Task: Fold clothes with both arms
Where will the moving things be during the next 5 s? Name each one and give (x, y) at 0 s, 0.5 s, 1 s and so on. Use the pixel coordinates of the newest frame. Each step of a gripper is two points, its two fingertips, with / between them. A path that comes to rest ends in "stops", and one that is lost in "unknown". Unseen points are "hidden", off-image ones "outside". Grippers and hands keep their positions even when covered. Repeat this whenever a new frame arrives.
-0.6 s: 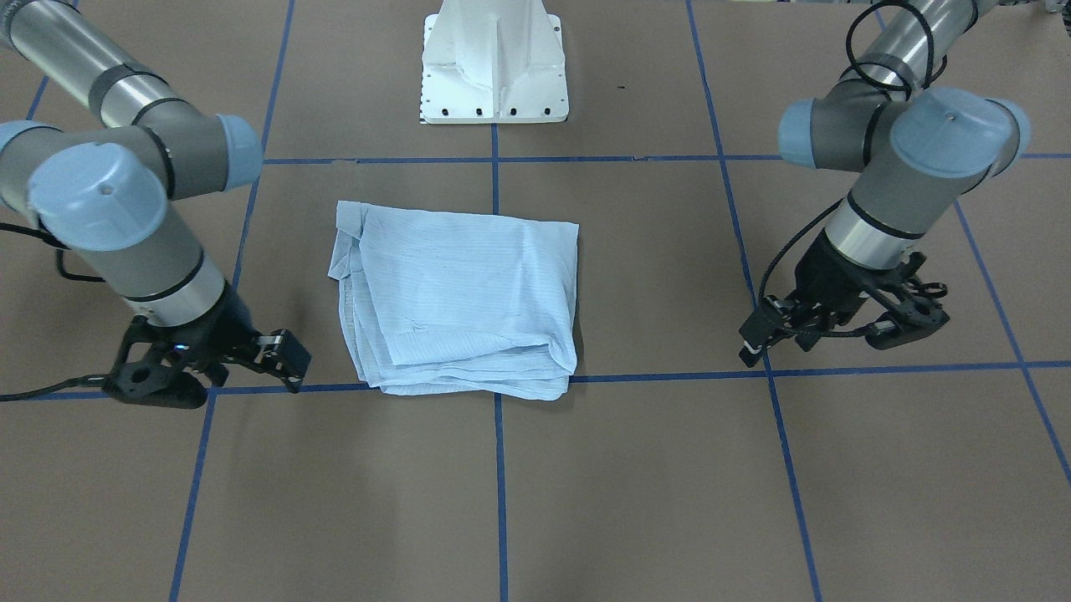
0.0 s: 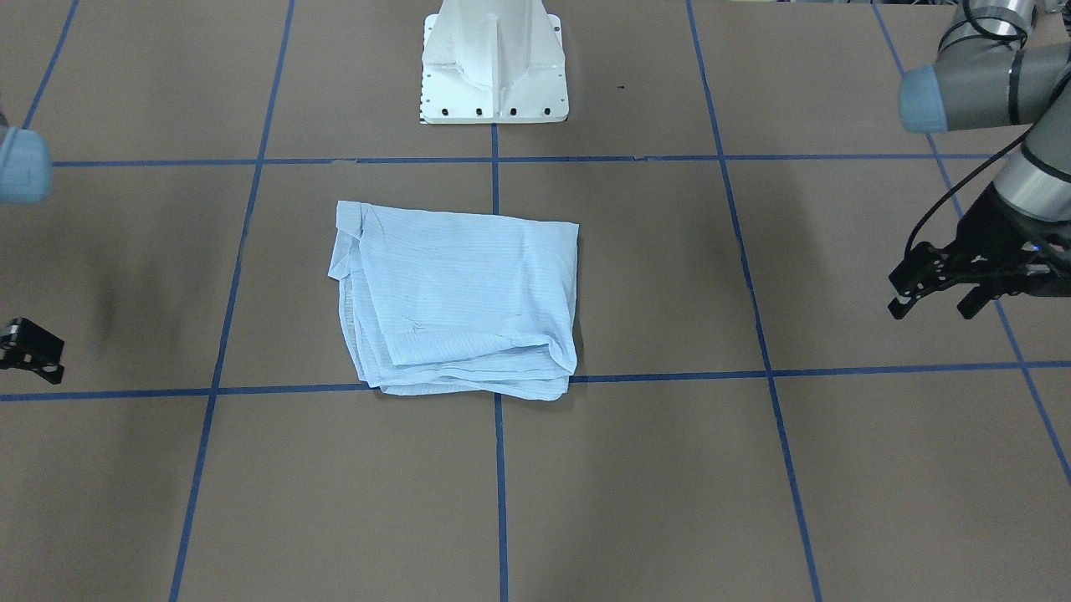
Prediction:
robot's left gripper: (957, 317)/(892, 317) outside/(1037, 261) outside outside outside outside outside stops
robot's right gripper: (65, 378)/outside outside outside outside outside outside outside outside outside outside outside

